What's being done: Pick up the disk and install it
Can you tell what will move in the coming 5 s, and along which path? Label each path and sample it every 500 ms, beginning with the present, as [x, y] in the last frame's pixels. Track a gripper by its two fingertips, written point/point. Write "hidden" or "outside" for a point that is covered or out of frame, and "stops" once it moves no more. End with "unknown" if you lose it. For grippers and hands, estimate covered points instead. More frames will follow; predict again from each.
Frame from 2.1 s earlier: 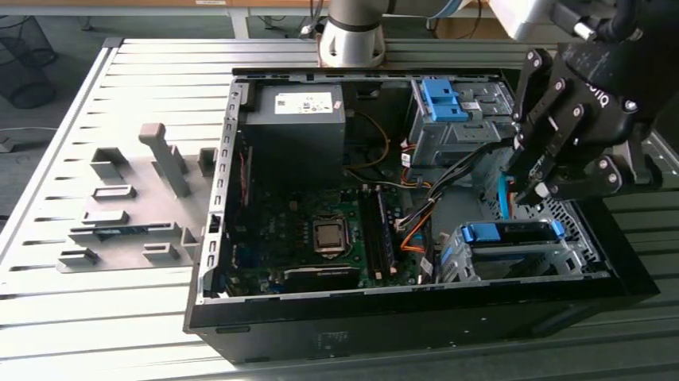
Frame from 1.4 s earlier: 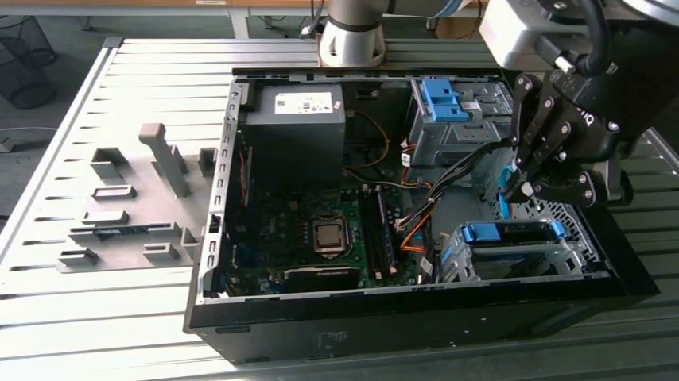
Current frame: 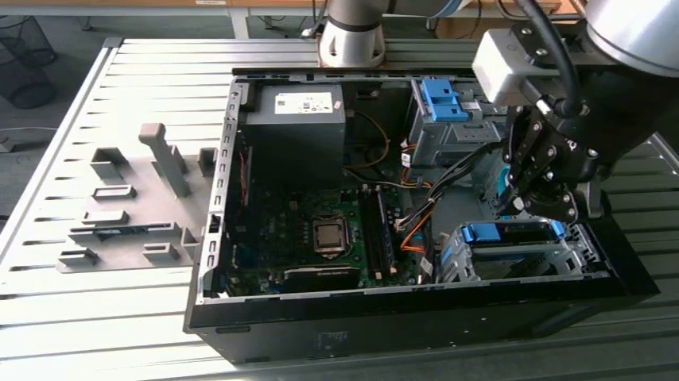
black two-finger gripper: [498, 208]/[503, 214] [495, 212]/[501, 217] [494, 213]/[500, 218] [494, 213]/[500, 218] [497, 213]/[502, 218] [507, 212]/[512, 217] [522, 208]/[528, 214] [530, 200]/[536, 207] [526, 188]/[533, 195] [524, 185]/[530, 192] [522, 183]/[529, 191]

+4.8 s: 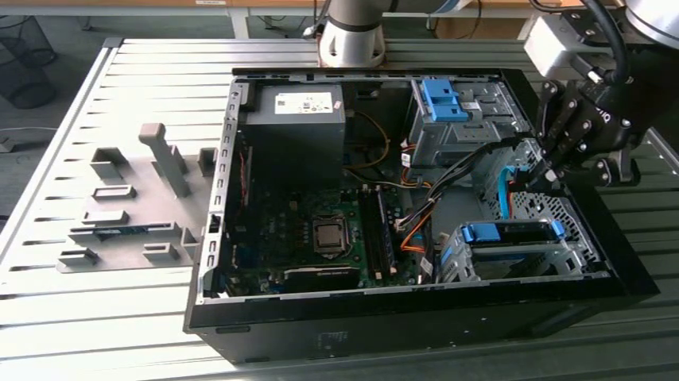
black two-finger gripper: [522, 183]/[528, 190] [522, 182]/[529, 191] [522, 181]/[530, 192] [521, 182]/[529, 193] [520, 184]/[527, 194] [519, 187]/[526, 195] [518, 189]/[524, 197] [519, 195]/[525, 202] [520, 201]/[526, 207] [522, 206]/[527, 213] [523, 212]/[528, 218]

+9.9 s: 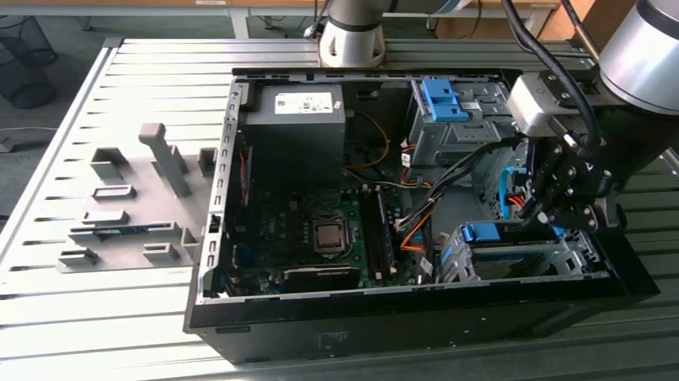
black two-finger gripper: [520, 221]/[525, 228] [519, 222]/[524, 228] [519, 222]/[524, 229] [519, 220]/[525, 228] [522, 211]/[530, 225] [524, 208]/[532, 222] [525, 207]/[532, 220] [525, 207]/[532, 220] [525, 208]/[531, 220] [525, 210]/[531, 219] [519, 213]/[524, 220]

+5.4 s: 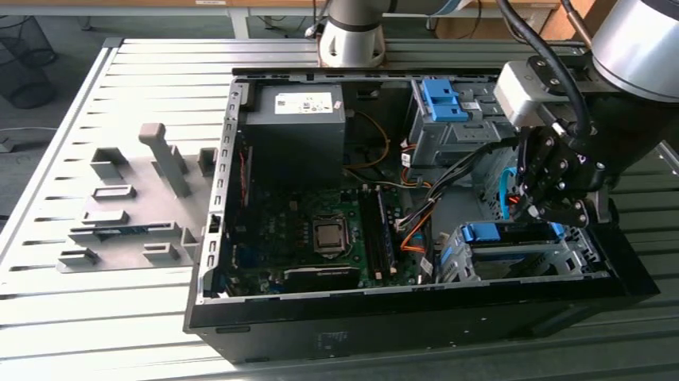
black two-finger gripper: [512, 215]/[518, 221] [513, 207]/[518, 213] [513, 198]/[519, 205] [513, 190]/[520, 196] [513, 182]/[519, 189] [512, 175]/[518, 181] [510, 171]/[518, 179] [510, 169]/[518, 177] [509, 164]/[520, 176] [508, 155]/[522, 173] [508, 155]/[522, 174]

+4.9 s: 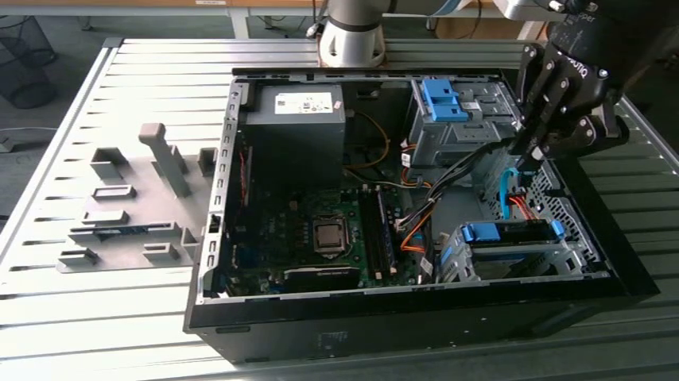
black two-finger gripper: [508, 155]/[522, 173] [508, 158]/[522, 180] [508, 162]/[521, 184] [509, 168]/[519, 185] [509, 173]/[518, 186] [509, 179]/[516, 186] [509, 187]/[515, 194] [508, 194]/[514, 201] [507, 202]/[513, 208] [507, 208]/[513, 215] [507, 213]/[513, 219]

